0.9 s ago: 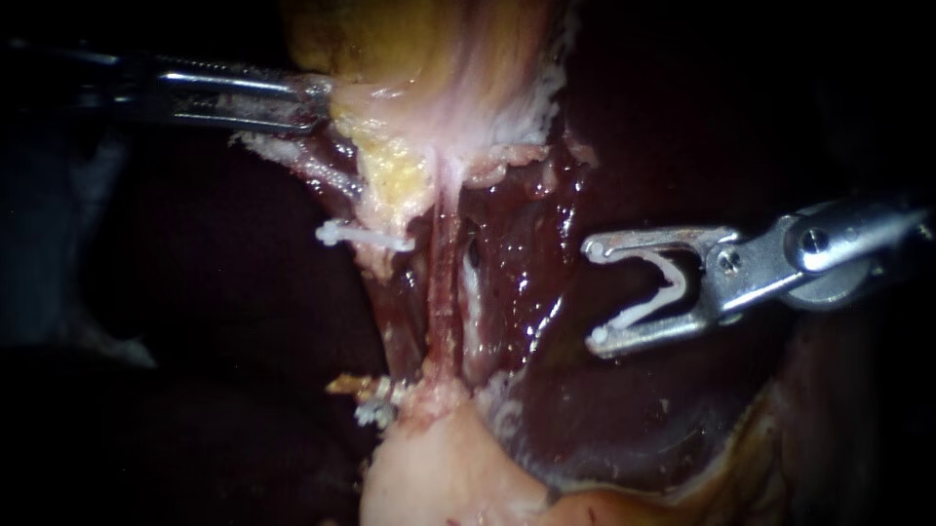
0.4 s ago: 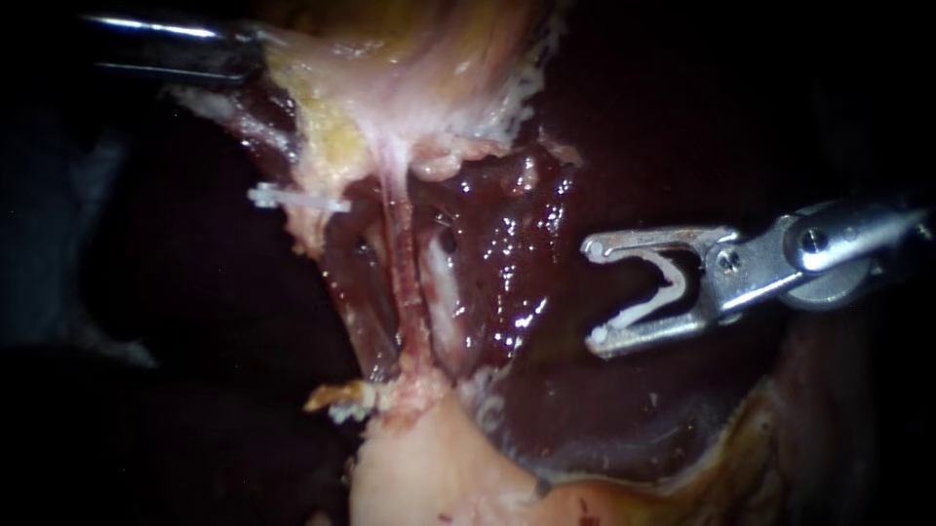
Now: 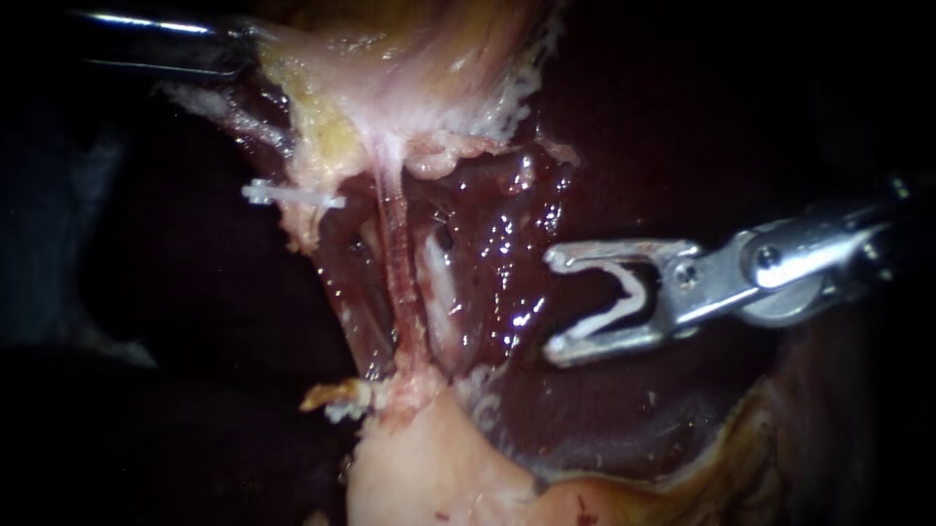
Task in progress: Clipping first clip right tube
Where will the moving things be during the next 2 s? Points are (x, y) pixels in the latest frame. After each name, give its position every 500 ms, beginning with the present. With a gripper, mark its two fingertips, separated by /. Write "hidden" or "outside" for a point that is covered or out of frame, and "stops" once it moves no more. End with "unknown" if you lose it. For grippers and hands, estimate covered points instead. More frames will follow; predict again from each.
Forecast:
white surgical clip: (601, 298) (487, 320) (417, 343) (404, 366) (391, 390)
reddish tissue tube: (402, 269) (402, 269) (402, 272) (395, 282) (388, 291)
right gripper: (550, 256)/(550, 354) (445, 288)/(434, 368) (377, 313)/(364, 389) (360, 346)/(352, 402) (343, 378)/(340, 415)

